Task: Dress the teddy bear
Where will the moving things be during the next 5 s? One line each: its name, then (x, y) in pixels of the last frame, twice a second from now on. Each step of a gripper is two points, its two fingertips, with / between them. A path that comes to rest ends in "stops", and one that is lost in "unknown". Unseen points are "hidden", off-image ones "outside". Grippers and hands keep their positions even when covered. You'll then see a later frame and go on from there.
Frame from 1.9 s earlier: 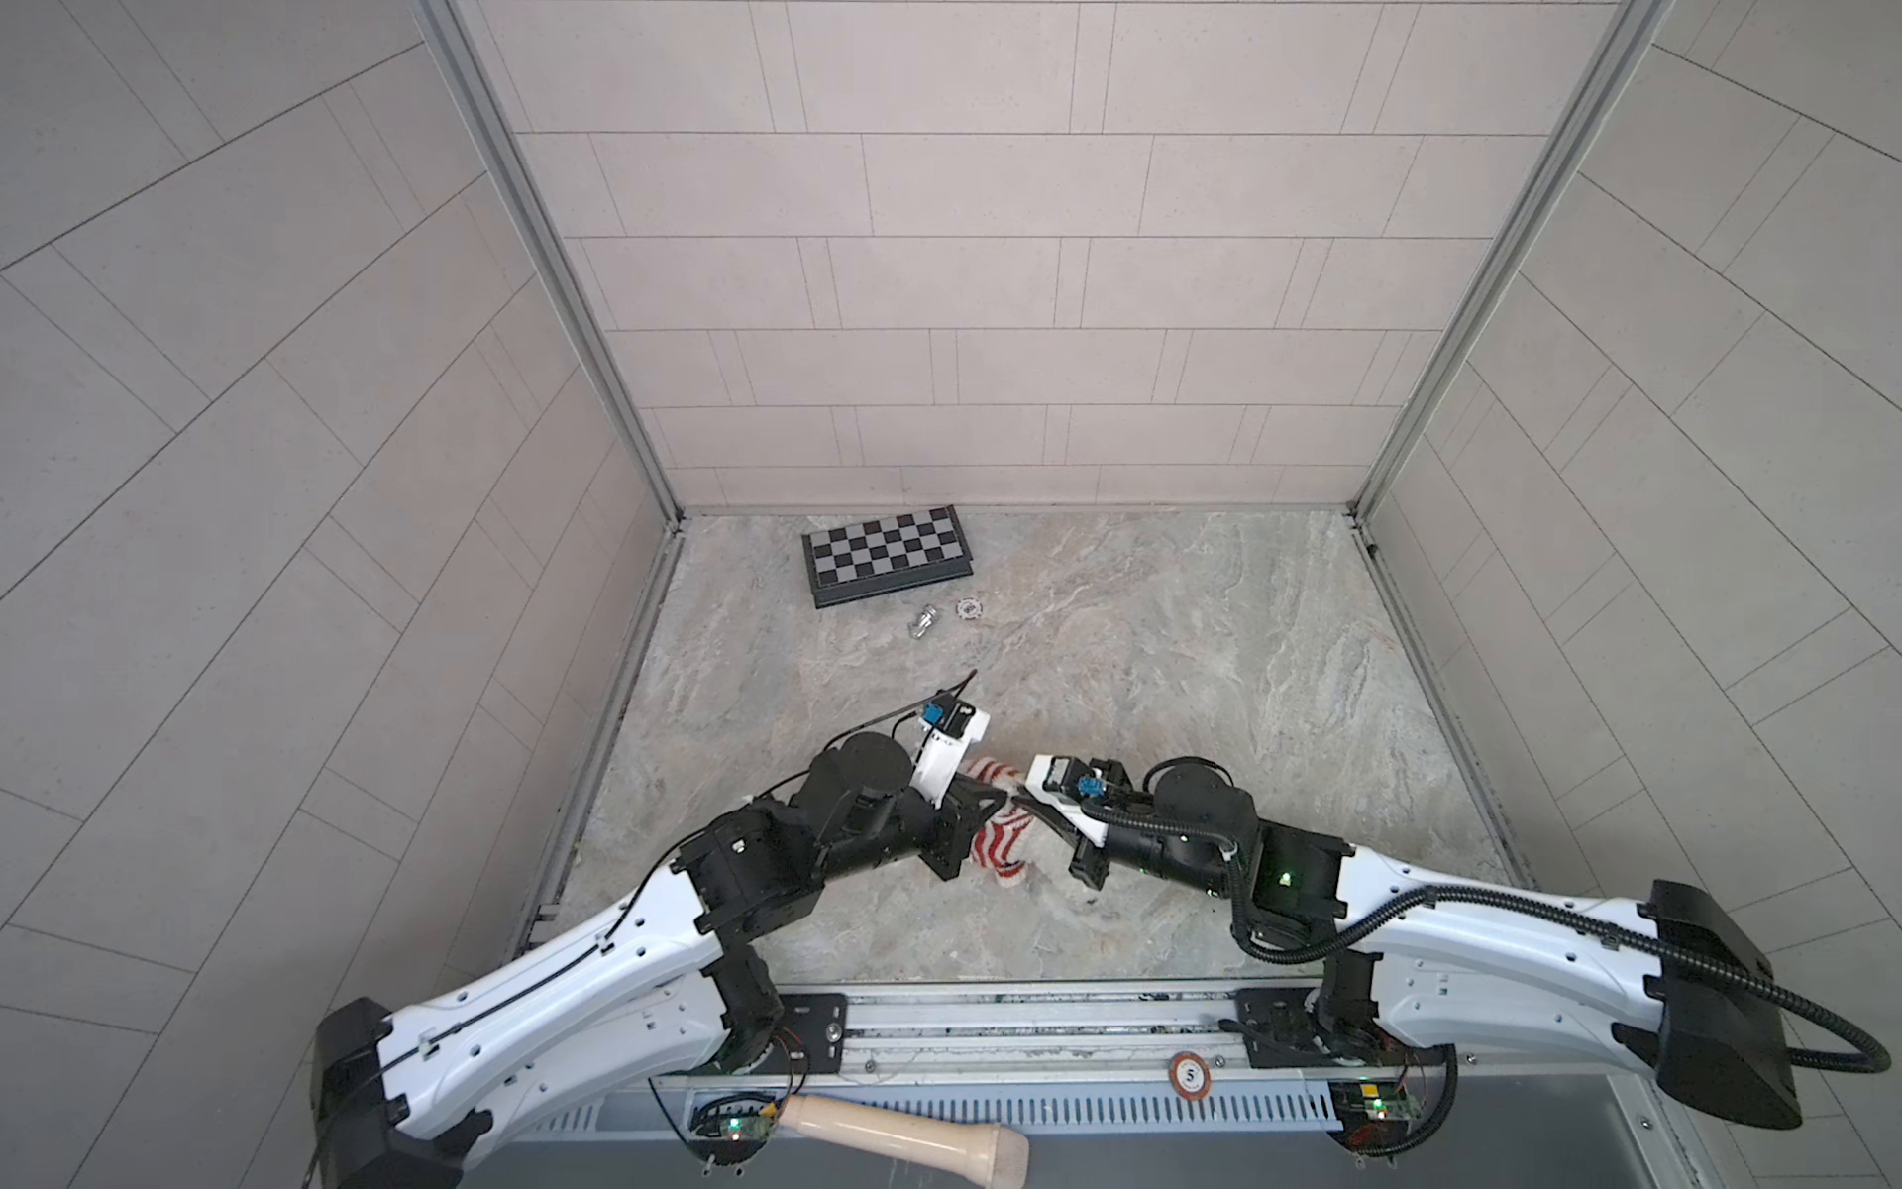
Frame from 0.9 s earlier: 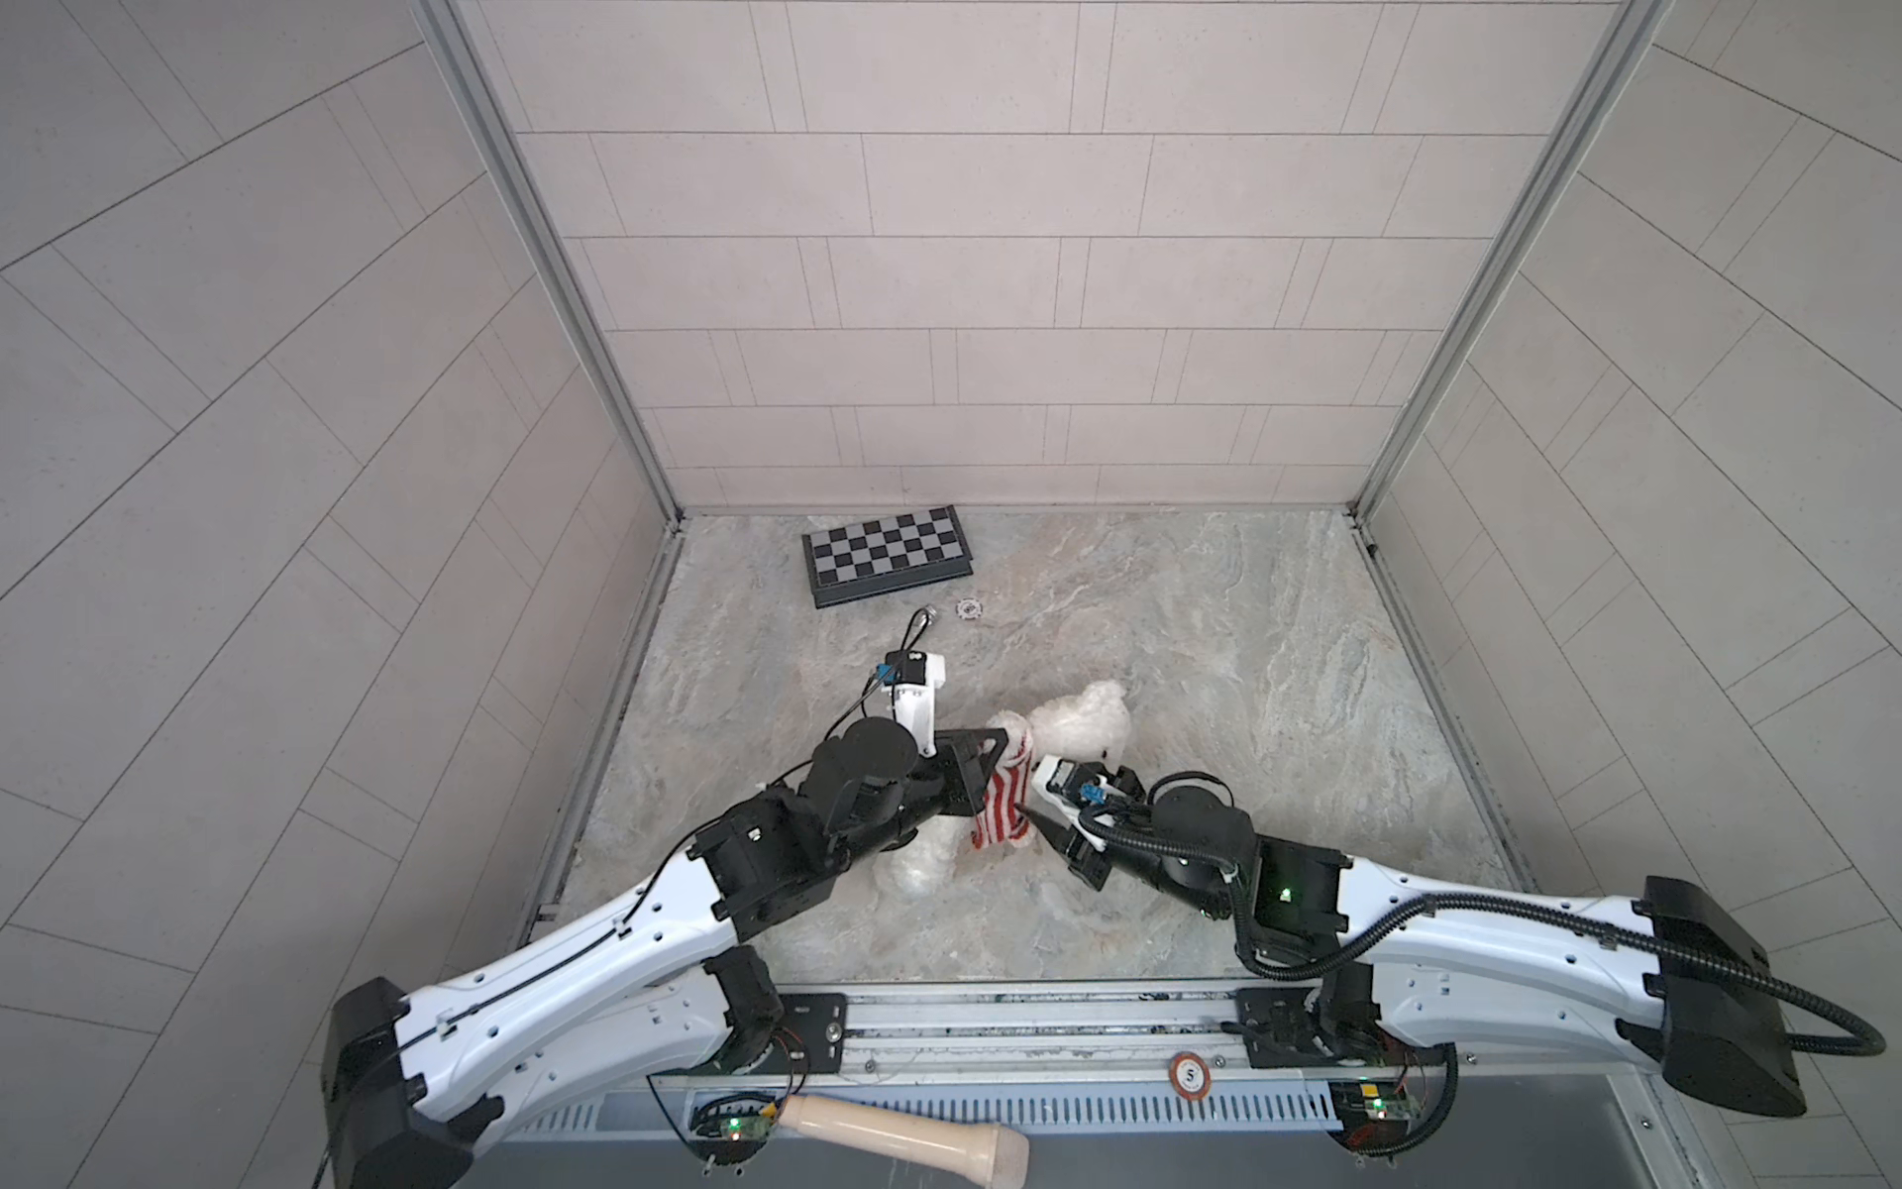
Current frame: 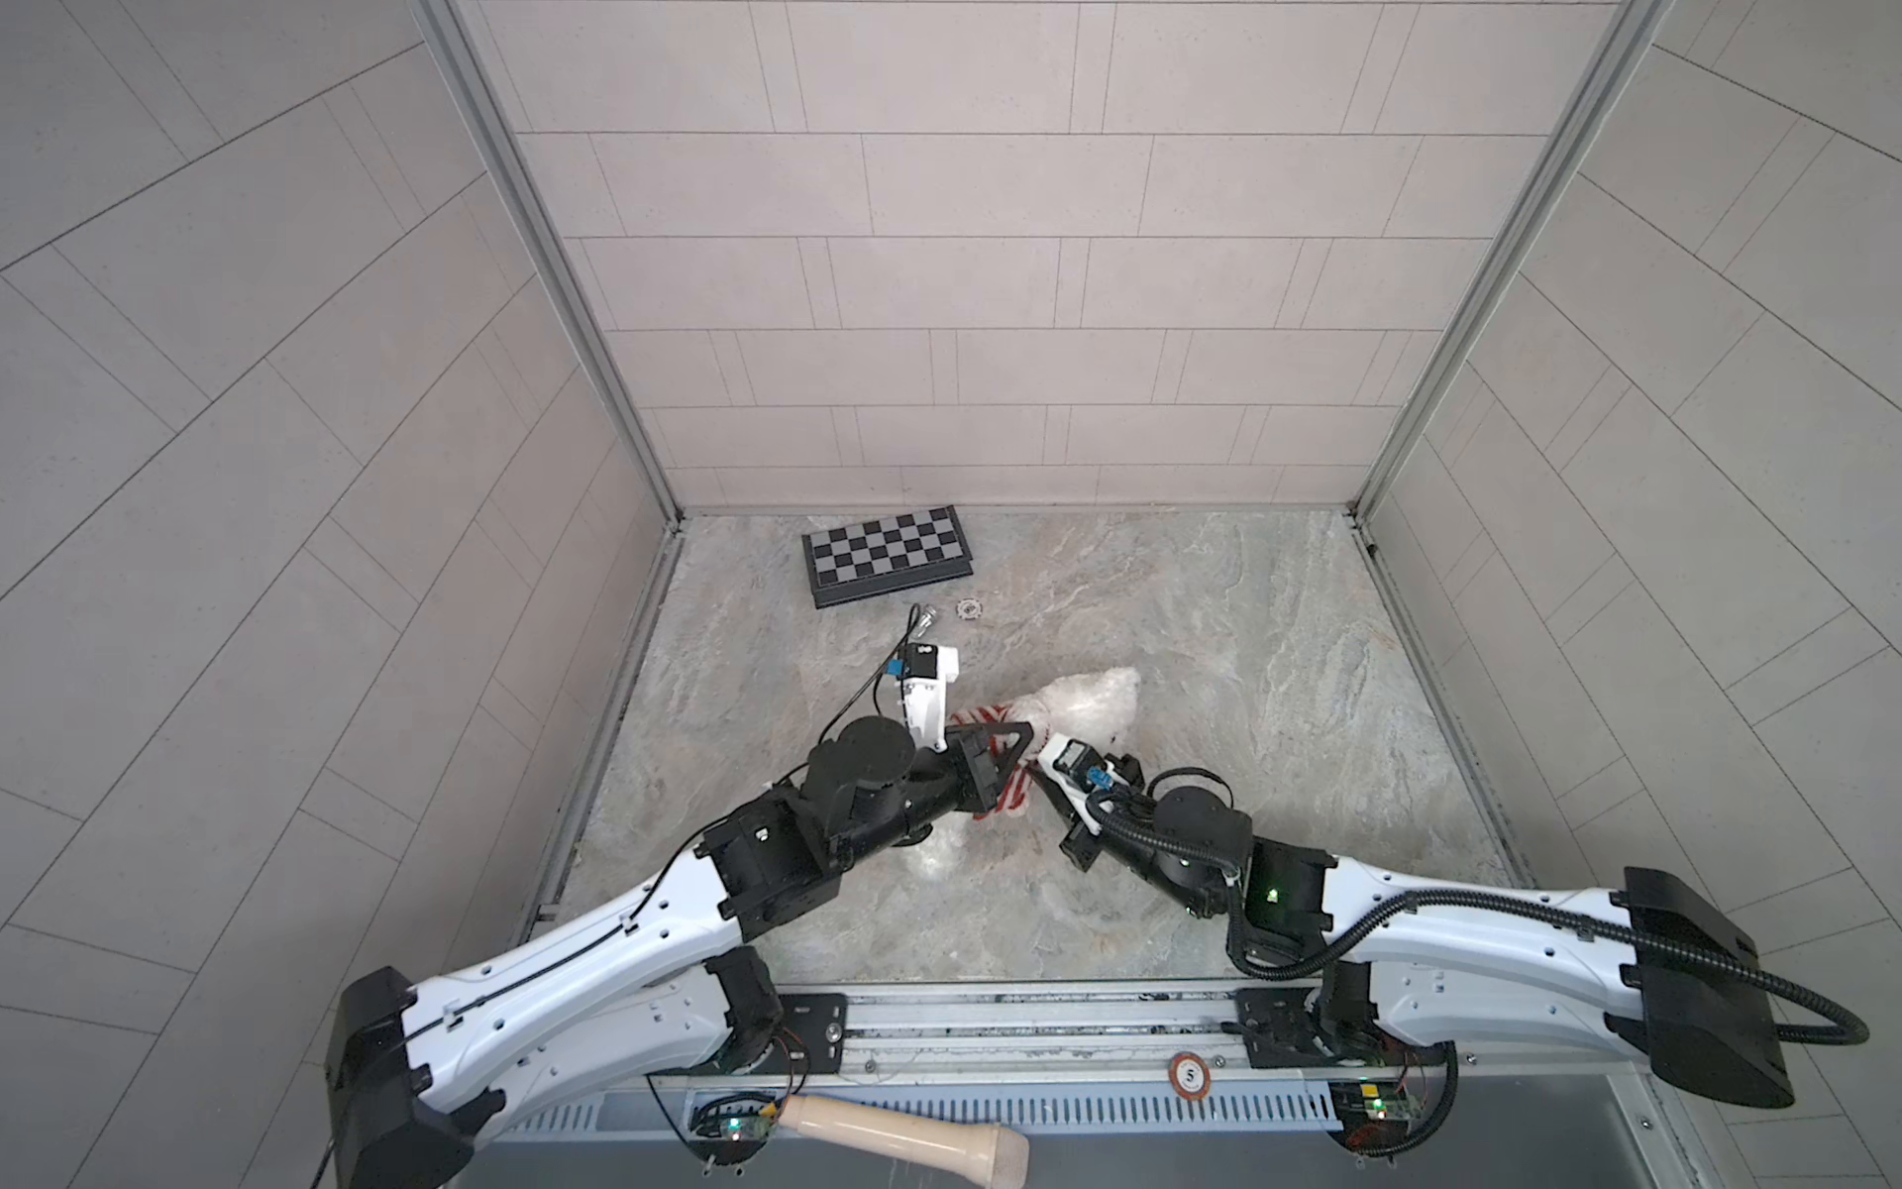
white teddy bear: (1016, 761) (1021, 766) (1025, 771) (1025, 772) (1023, 780) (1019, 791) (1021, 790) (1020, 780) (1019, 781) (1073, 792) (1074, 802)
red and white striped sweater: (1002, 764) (1016, 774) (1025, 781) (1023, 779) (1024, 787) (1027, 799) (1031, 803) (1021, 792) (1022, 793) (1073, 805) (1083, 811)
left gripper: (1034, 725)/(1031, 737) (1029, 728)/(1026, 740) (1033, 728)/(1030, 739) (1036, 735)/(1033, 744) (1035, 737)/(1032, 747) (1033, 737)/(1030, 748) (1033, 737)/(1031, 749) (1050, 737)/(1047, 749) (1052, 735)/(1052, 746) (1073, 734)/(1072, 746) (1076, 734)/(1072, 747)
right gripper: (1028, 755)/(1022, 767) (1063, 760)/(1057, 769) (1071, 761)/(1059, 779) (1066, 761)/(1056, 775) (1073, 760)/(1062, 774) (1086, 759)/(1073, 775) (1096, 758)/(1079, 787) (1071, 763)/(1058, 778) (1069, 759)/(1058, 776) (1154, 743)/(1130, 772) (1208, 743)/(1172, 771)

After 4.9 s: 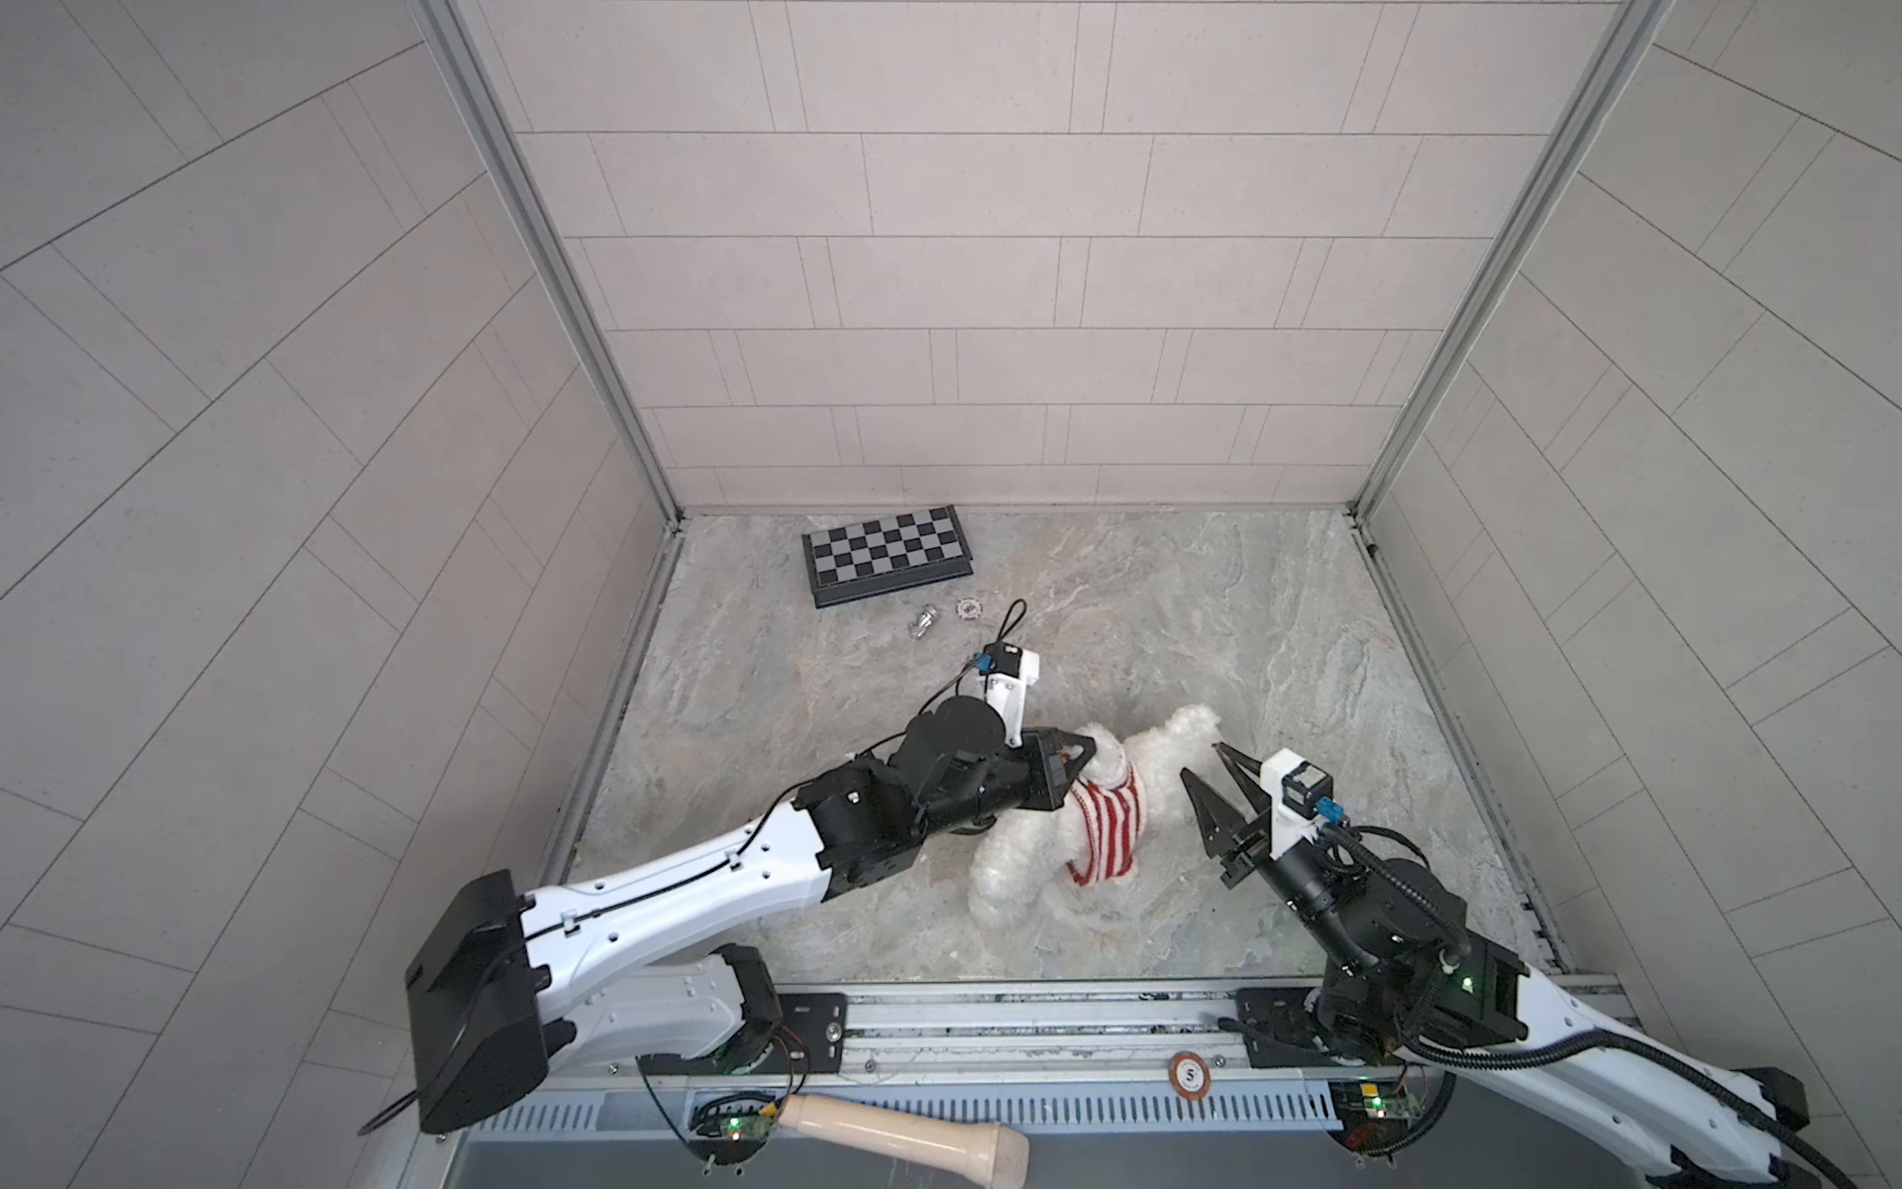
white teddy bear: (1091, 811) (1030, 775) (969, 739) (955, 729) (954, 728) (955, 749) (957, 774) stops
red and white striped sweater: (1100, 820) (1039, 785) (978, 750) (963, 734) (965, 734) (961, 755) (956, 782) (954, 796) (954, 795) stops
left gripper: (1097, 740)/(1094, 752) (1018, 717)/(1014, 733) (940, 694)/(934, 714) (967, 735)/(961, 758) (983, 765)/(977, 787) (970, 777)/(964, 800) (950, 794)/(944, 817) (934, 816)/(928, 836) (935, 813)/(929, 832) (929, 810)/(923, 827) (912, 806)/(908, 823)
right gripper: (1216, 743)/(1180, 770) (1189, 743)/(1150, 773) (1161, 743)/(1120, 775) (1149, 741)/(1105, 769) (1152, 747)/(1110, 776) (1137, 757)/(1095, 789) (1108, 760)/(1068, 799) (1070, 748)/(1035, 796) (1057, 745)/(1025, 795) (1052, 744)/(1027, 790) (1060, 745)/(1045, 782)

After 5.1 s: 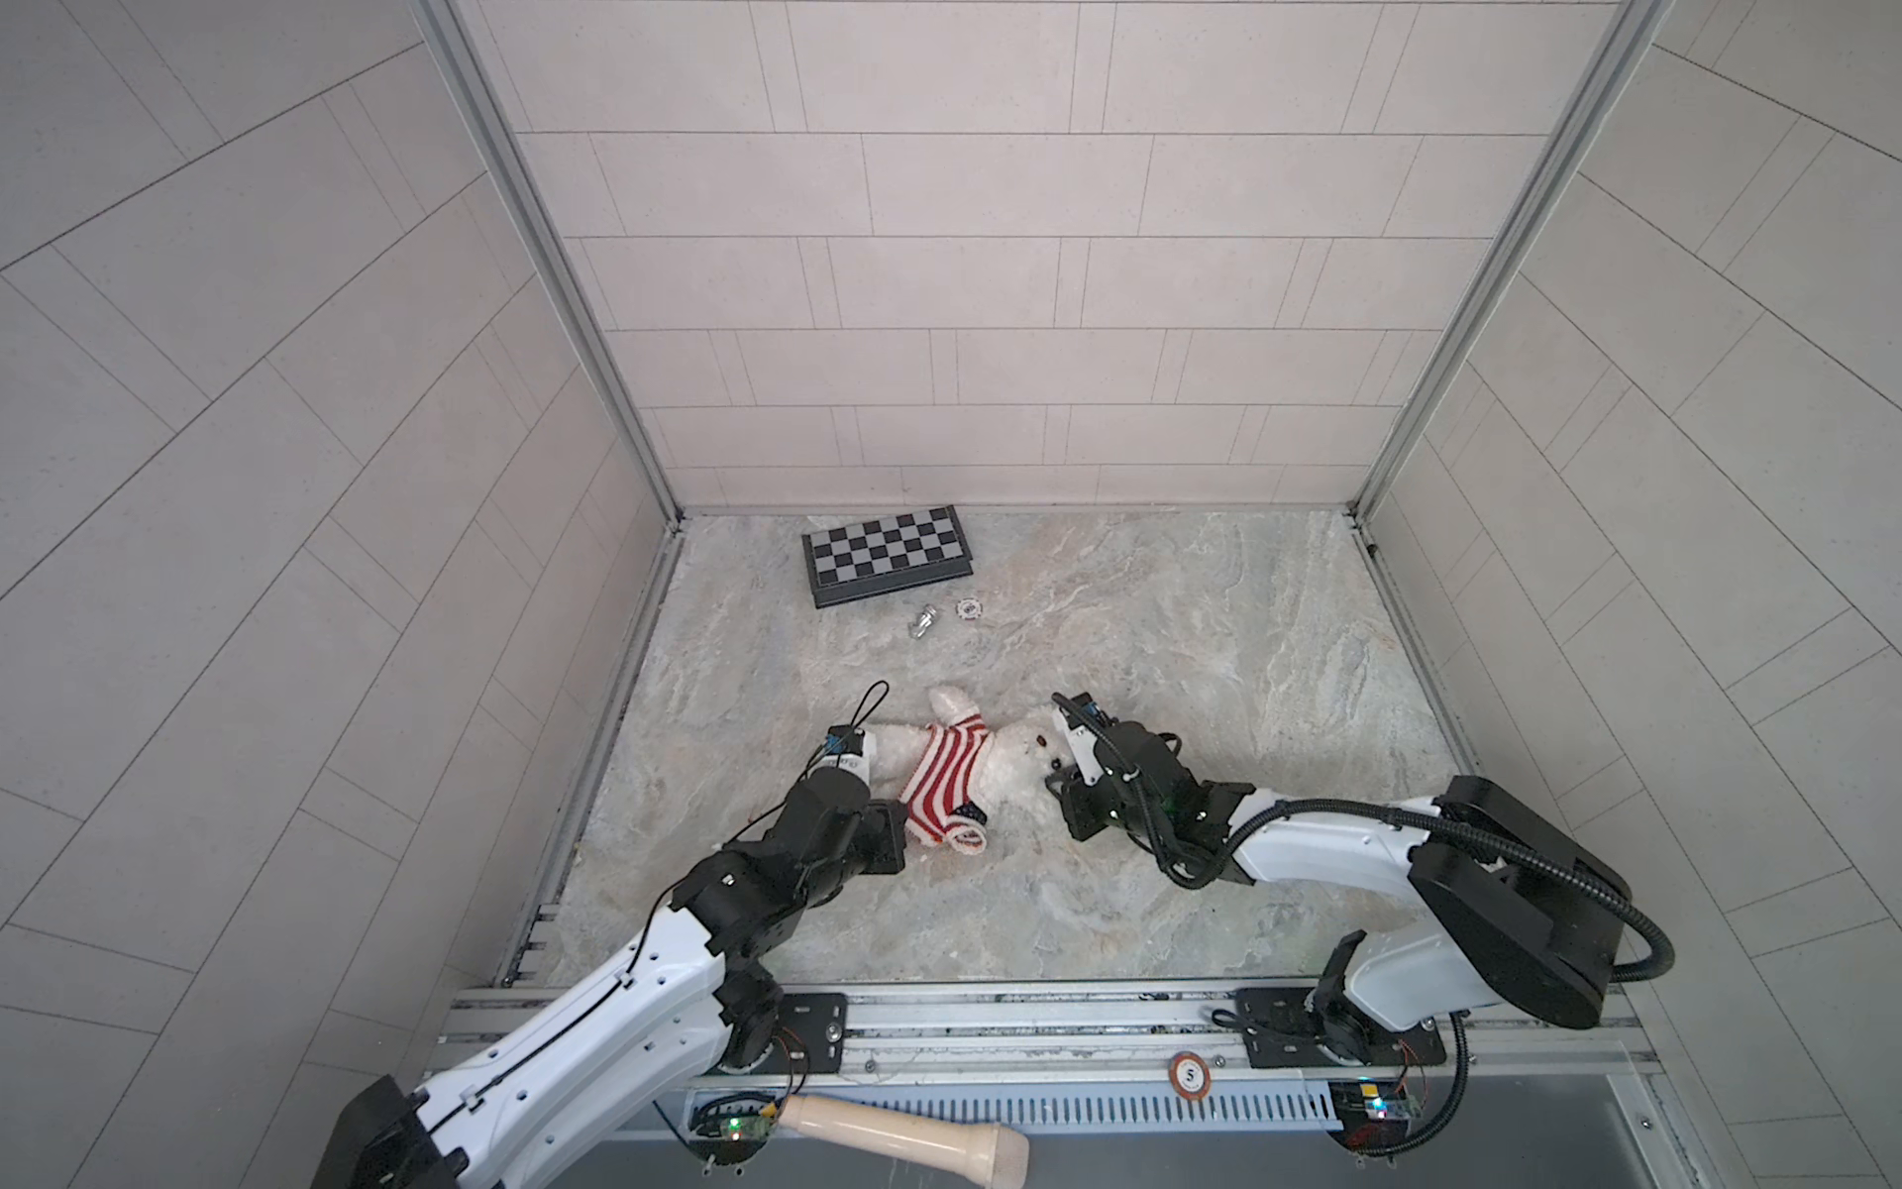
white teddy bear: (951, 776) (960, 776) (963, 776) (971, 776) (988, 776) (991, 776) (992, 776) (987, 778) (972, 810) (958, 837) (952, 826)
red and white striped sweater: (948, 782) (963, 782) (960, 782) (968, 785) (980, 788) (986, 788) (992, 788) (985, 788) (978, 823) (973, 853) (970, 838)
left gripper: (909, 806)/(906, 823) (951, 826)/(939, 847) (957, 843)/(945, 861) (935, 836)/(926, 851) (925, 832)/(919, 847) (948, 852)/(937, 871) (973, 873)/(956, 896) (980, 861)/(962, 881) (957, 822)/(943, 840) (934, 790)/(925, 808) (936, 788)/(927, 806)
right gripper: (1061, 743)/(1046, 782) (1064, 740)/(1049, 779) (1064, 743)/(1049, 782) (1075, 746)/(1063, 785) (1098, 746)/(1089, 782) (1098, 746)/(1088, 783) (1097, 746)/(1085, 784) (1093, 746)/(1079, 787) (1059, 745)/(1051, 779) (1017, 734)/(1014, 762) (989, 712)/(986, 741)

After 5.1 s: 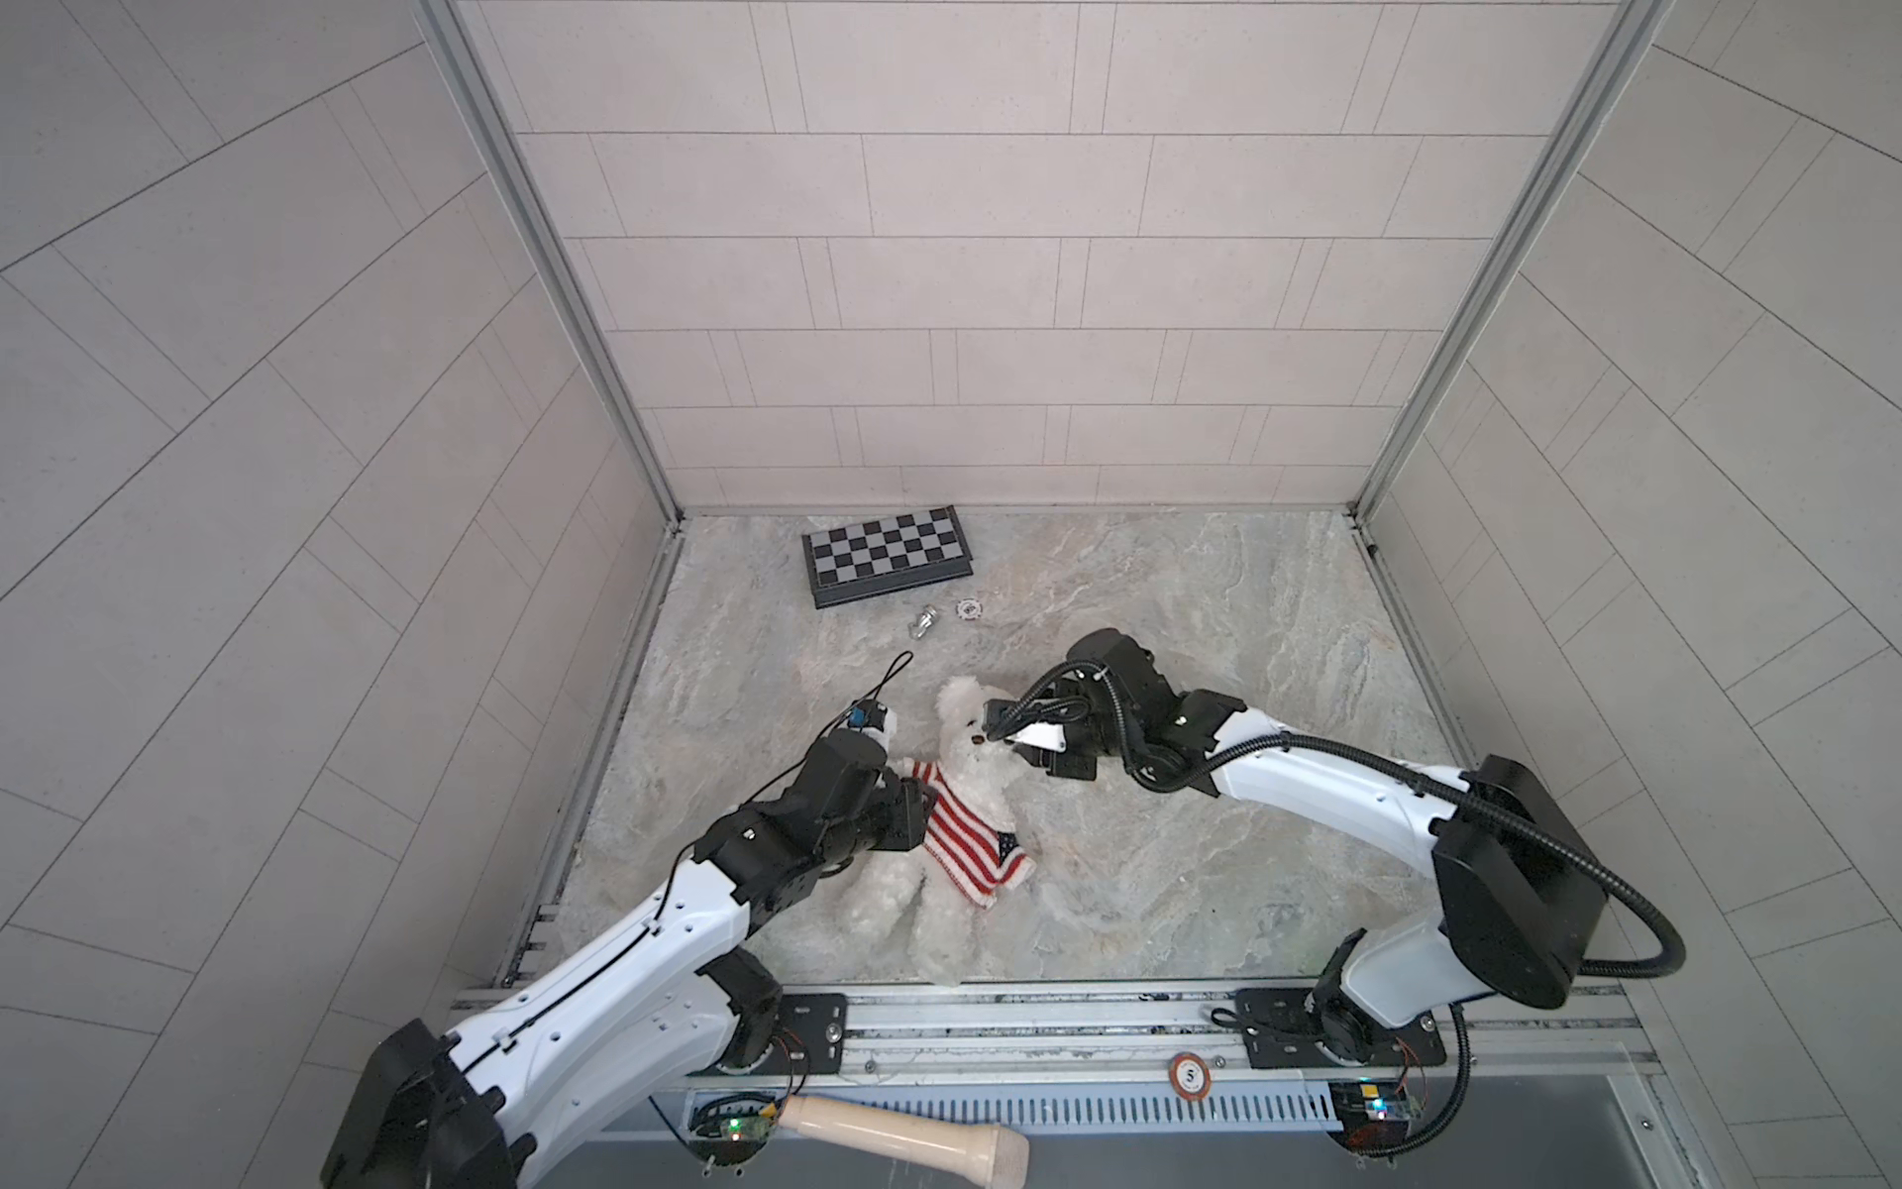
red and white striped sweater: (969, 835) (993, 813) (1002, 812) (1002, 814) (996, 812) (993, 811) (993, 811) (995, 811) (993, 811) stops
left gripper: (936, 788)/(927, 806) (940, 785)/(931, 803) (958, 782)/(949, 800) (989, 782)/(980, 802) (990, 785)/(981, 805) (987, 787)/(978, 808) stops
right gripper: (984, 707)/(981, 737) (1075, 707)/(1062, 747) (1113, 763)/(1084, 798) (1080, 813)/(1060, 854) (1048, 826)/(1036, 851) (1036, 829)/(1024, 845) (1036, 829)/(1026, 842) (1046, 835)/(1037, 851) (1043, 835)/(1034, 853) (1028, 830)/(1017, 846) (1030, 815)/(1021, 830)

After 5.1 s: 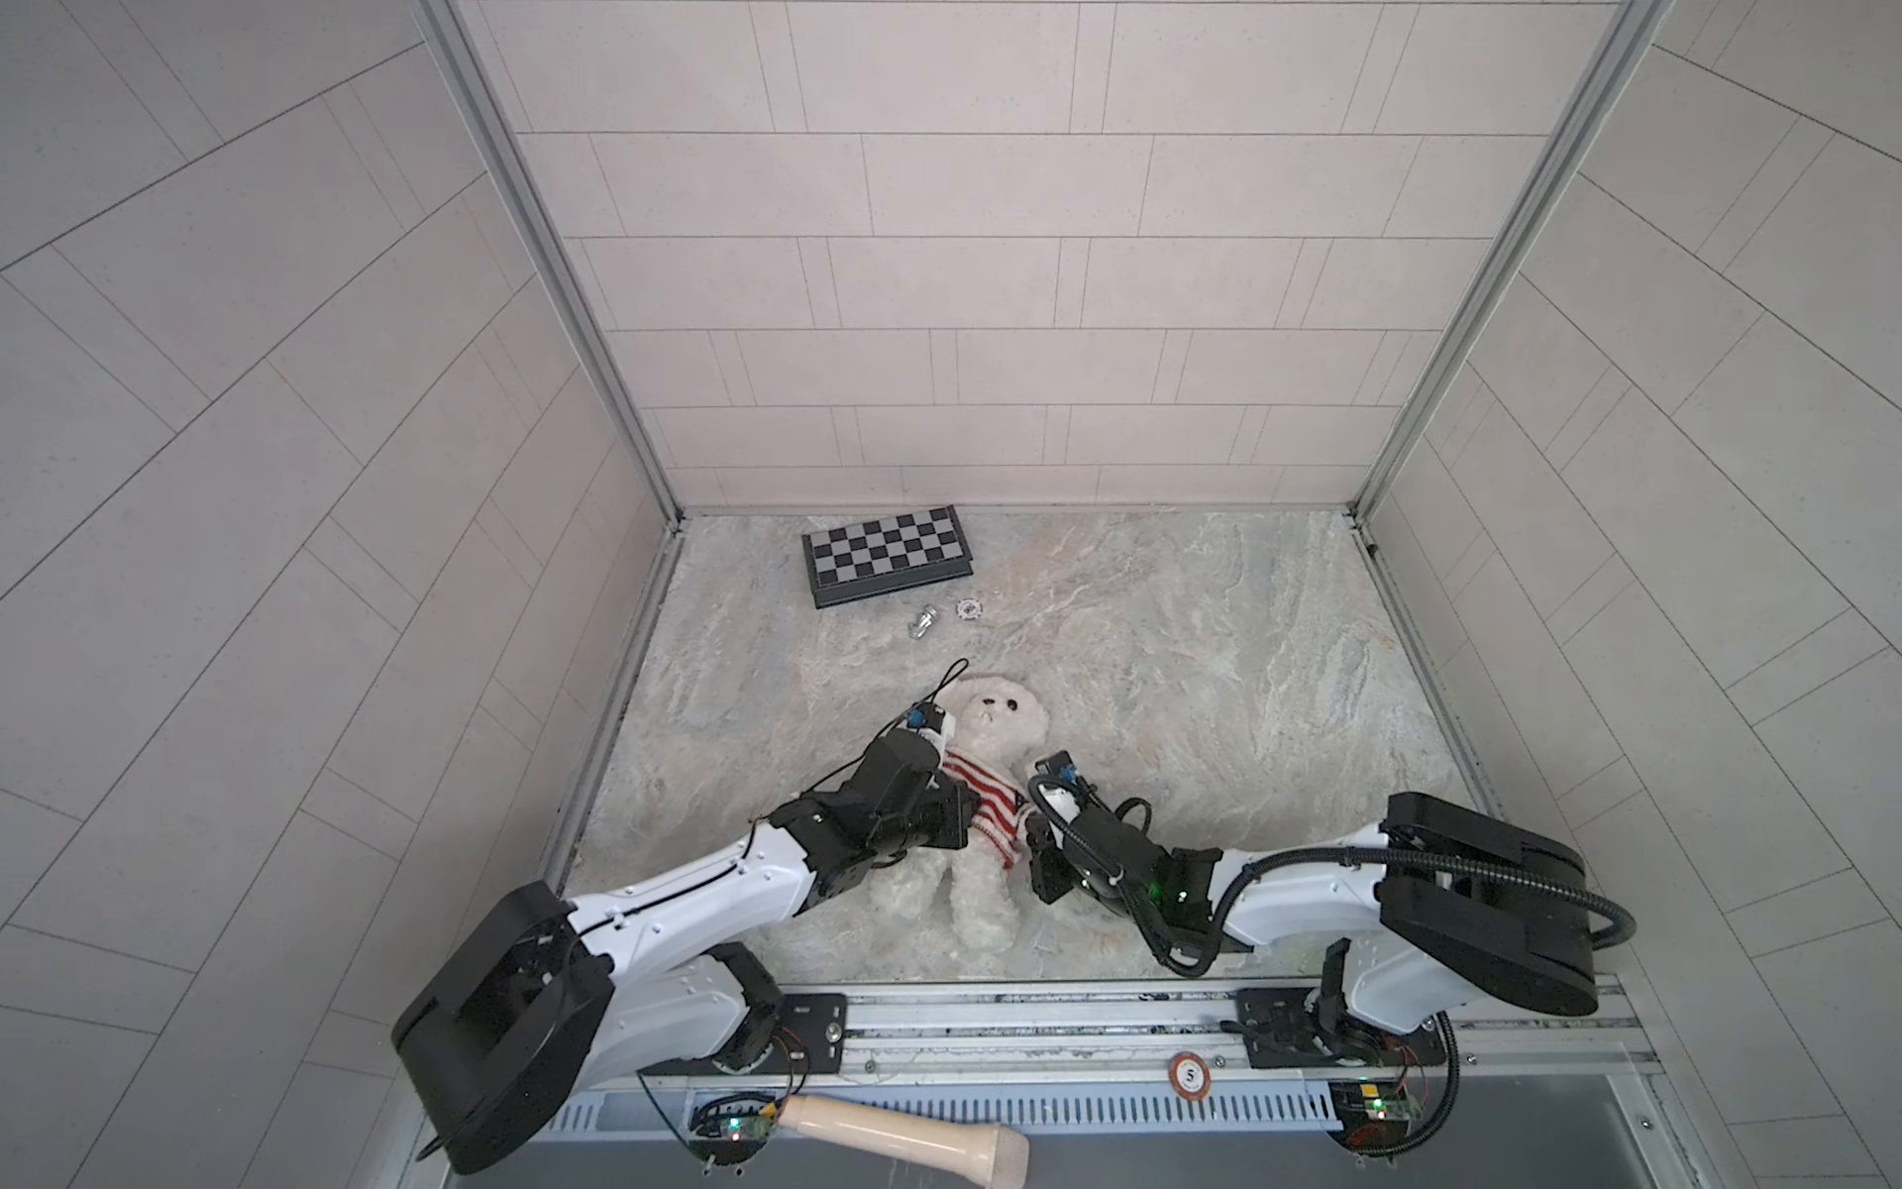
white teddy bear: (972, 800) (969, 801) (972, 806) (976, 811) (980, 822) (989, 834) stops
red and white striped sweater: (978, 806) (975, 807) (974, 812) (972, 817) (972, 828) (976, 844) (984, 856) stops
left gripper: (981, 797)/(972, 817) (967, 799)/(958, 816) (984, 822)/(975, 836) (979, 825)/(971, 840) (957, 818)/(951, 833) (946, 813)/(940, 830) (954, 817)/(948, 835) (960, 817)/(948, 835) (1007, 853)/(999, 868) (1011, 847)/(1004, 862) (1015, 839)/(1009, 853)
right gripper: (1031, 811)/(1022, 826) (1038, 816)/(1029, 831) (1028, 826)/(1019, 838) (1015, 841)/(1006, 850) (1008, 854)/(999, 863) (1016, 864)/(1007, 873) (1022, 865)/(1013, 874) (1022, 856)/(1013, 865) stops

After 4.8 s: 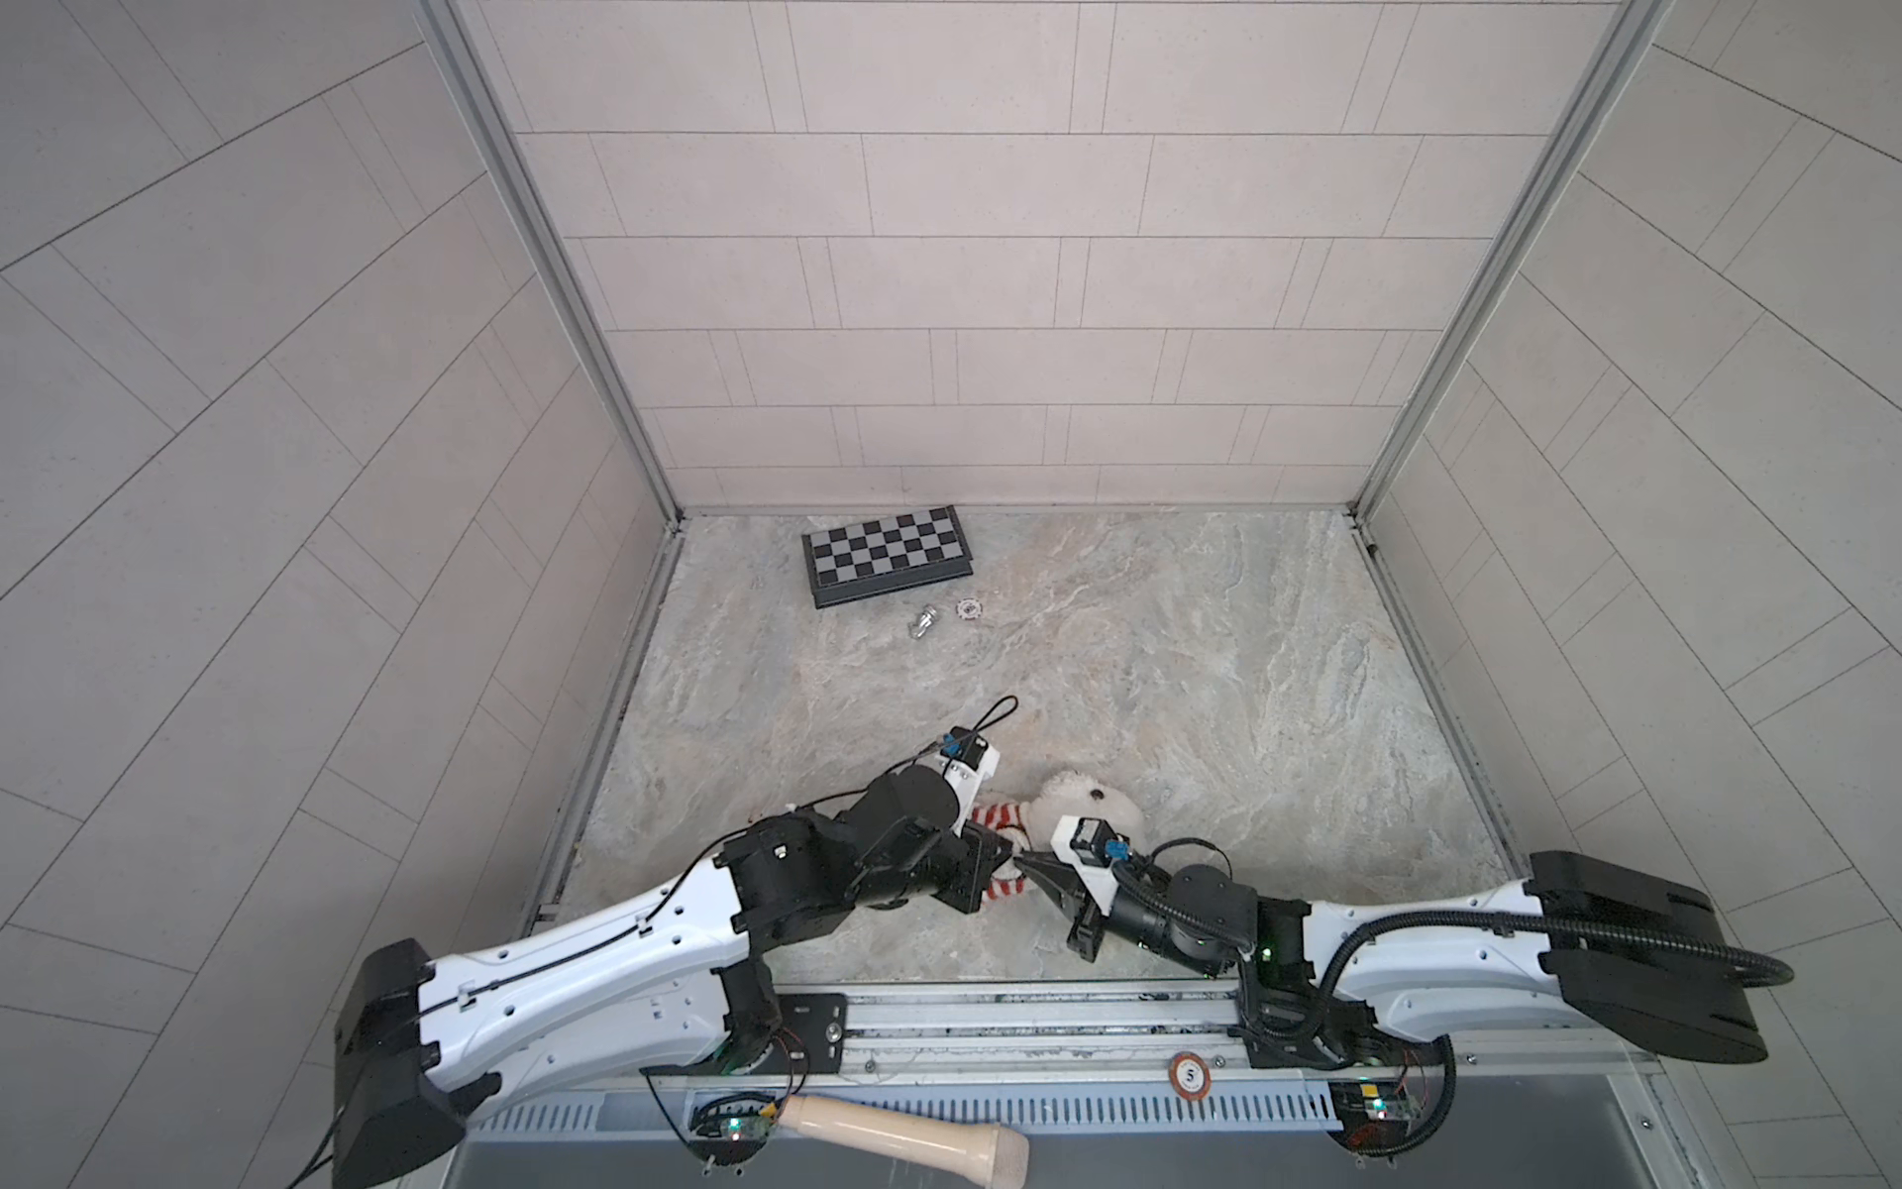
left gripper: (1013, 844)/(1007, 859) (1015, 833)/(1009, 845) (1007, 818)/(1001, 830) (997, 800)/(992, 814) (1012, 800)/(1009, 812) stops
right gripper: (1022, 850)/(1013, 859) (1036, 841)/(1015, 875) (1054, 835)/(1029, 882) (1069, 828)/(1041, 875) (1041, 837)/(1026, 858) (1041, 832)/(1034, 842) (1049, 817)/(1037, 838) (1048, 808)/(1026, 841) (1042, 826)/(1033, 838) (1053, 826)/(1044, 840) (1061, 826)/(1052, 841)

